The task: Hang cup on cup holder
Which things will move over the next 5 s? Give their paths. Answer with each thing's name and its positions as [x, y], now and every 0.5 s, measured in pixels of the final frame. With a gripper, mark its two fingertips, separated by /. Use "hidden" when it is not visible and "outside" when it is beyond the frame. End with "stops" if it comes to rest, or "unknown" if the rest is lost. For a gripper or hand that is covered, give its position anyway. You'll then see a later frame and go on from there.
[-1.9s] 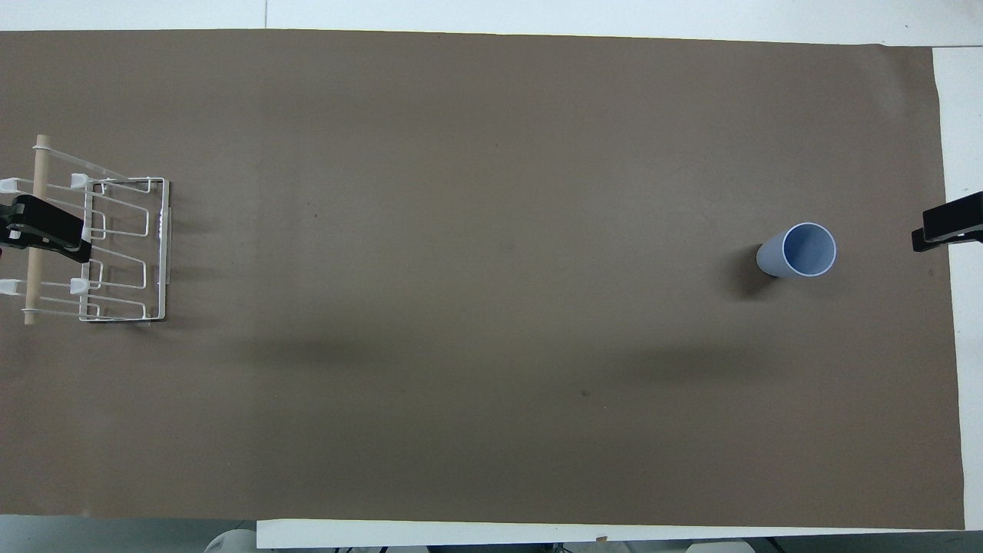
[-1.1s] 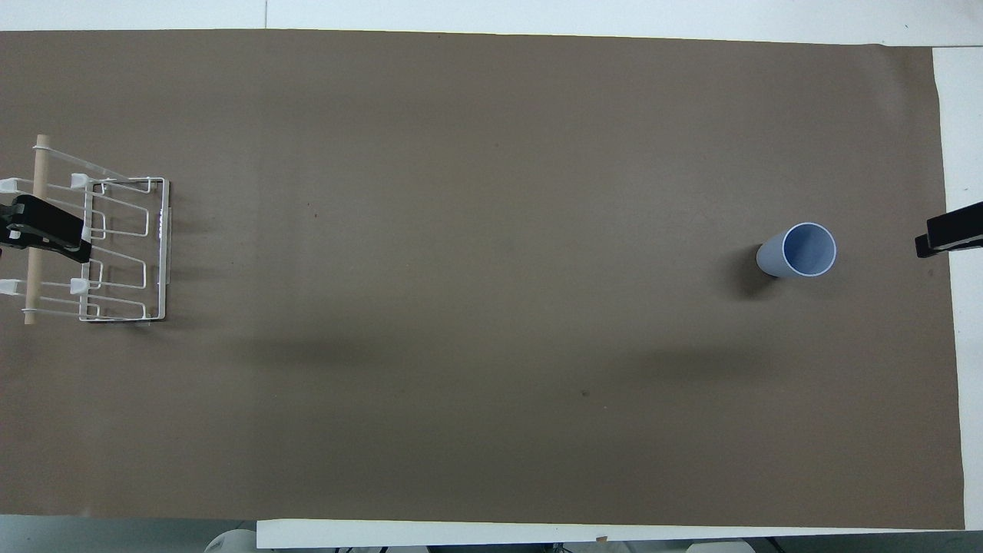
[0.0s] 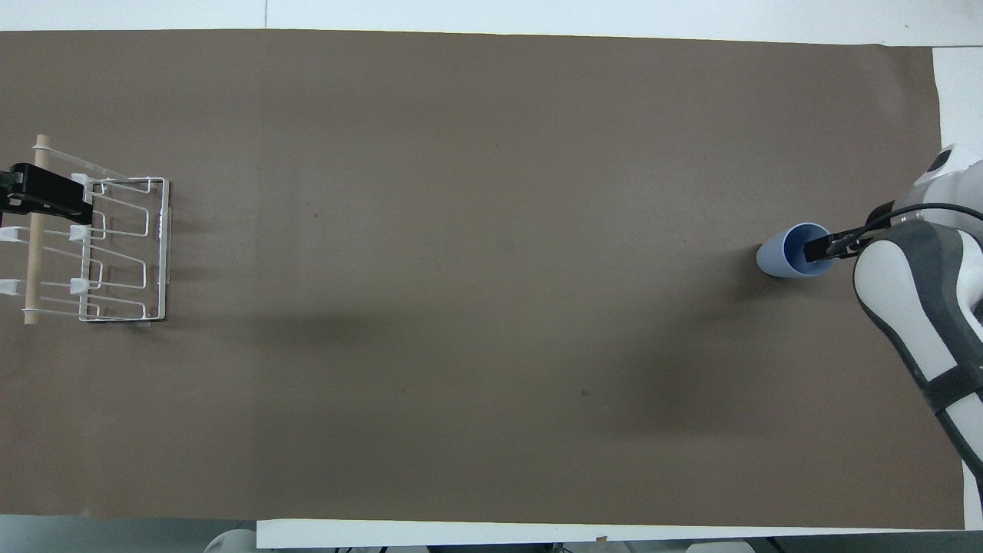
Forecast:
blue plastic cup: [797, 252] [796, 252] [792, 245] [672, 233] [550, 221] [475, 221] [450, 234] [445, 241] [433, 243] stops
robot's left gripper: [80, 210]/outside [78, 202]/outside [83, 205]/outside [99, 205]/[16, 211] [208, 185]/[154, 224] [325, 190]/[292, 259] [286, 218]/[276, 295] [300, 211]/[302, 290] [362, 216]/[365, 297] [404, 194]/[406, 274] [430, 194]/[428, 275]
robot's right gripper: [856, 247]/[808, 255] [830, 255]/[808, 259] [827, 246]/[824, 246] [702, 236]/[700, 236] [574, 236]/[572, 235] [482, 240]/[481, 239] [479, 249]/[478, 248] [470, 259]/[469, 257] stops

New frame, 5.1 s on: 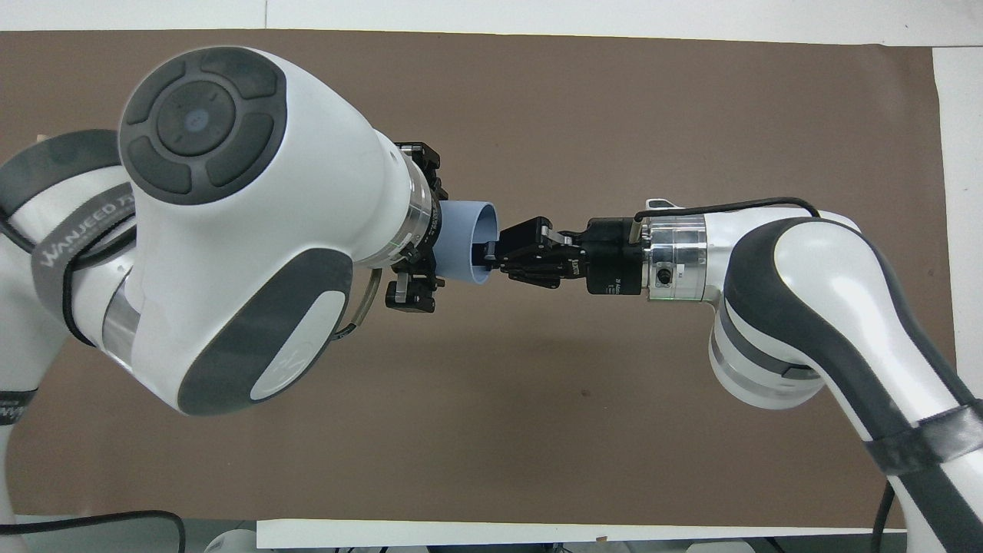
blue plastic cup: [436, 240] [439, 238] [419, 242] hidden hidden [57, 160] [36, 155] [41, 153] [42, 151] [46, 153] [56, 156]
robot's left gripper: [436, 198]/[433, 278] [443, 202]/[439, 270] [422, 208]/[415, 274] [292, 191]/[279, 257] [146, 176]/[133, 239] [50, 144]/[46, 203] [21, 140]/[22, 199] [24, 133]/[23, 189] [33, 130]/[31, 186] [25, 131]/[22, 186] [43, 133]/[38, 186]
robot's right gripper: [463, 257]/[462, 255] [465, 254]/[464, 253] [466, 260]/[459, 249] [523, 261]/[498, 233] [731, 235]/[681, 228] [940, 240]/[861, 244] outside/[943, 255] outside/[942, 260] outside/[937, 266] outside/[936, 275] outside/[935, 276]

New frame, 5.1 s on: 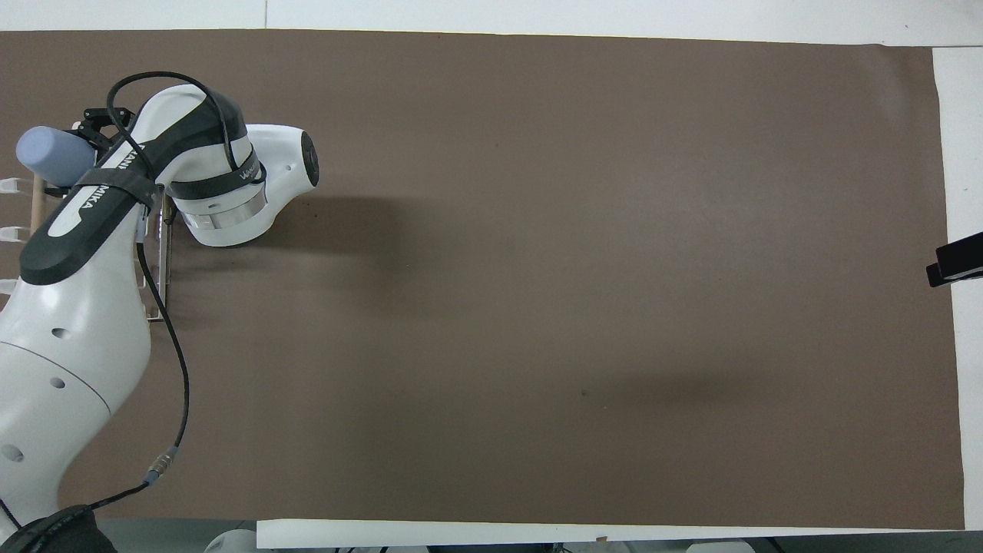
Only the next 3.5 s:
blue plastic cup: [58, 157] [72, 163] [102, 182] stops
robot's left gripper: [48, 136]/[42, 188] [59, 141]/[51, 195] [42, 121]/[38, 187] [4, 103]/[6, 178] outside outside outside outside

